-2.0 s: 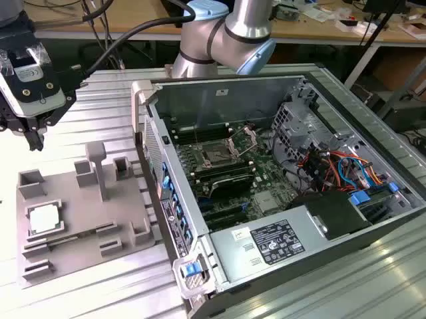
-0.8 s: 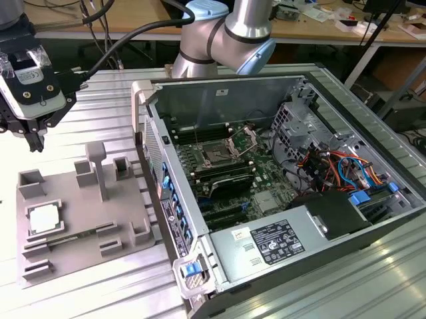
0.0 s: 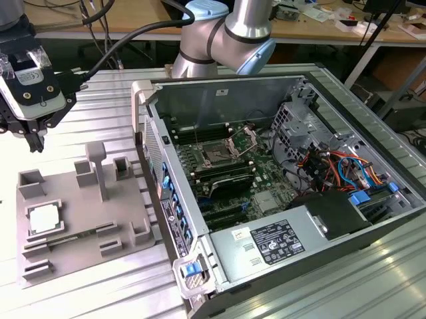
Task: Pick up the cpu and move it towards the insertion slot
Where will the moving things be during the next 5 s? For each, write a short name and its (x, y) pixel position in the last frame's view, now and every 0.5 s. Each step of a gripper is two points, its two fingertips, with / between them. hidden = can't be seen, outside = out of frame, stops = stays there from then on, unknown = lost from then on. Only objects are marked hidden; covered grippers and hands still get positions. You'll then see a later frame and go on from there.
gripper: (40, 146)/(39, 146) (40, 147)/(39, 147) (40, 147)/(39, 147) (40, 148)/(40, 148) (40, 148)/(40, 148) (40, 150)/(39, 150) (39, 152)/(39, 152) (39, 153)/(38, 153) stops

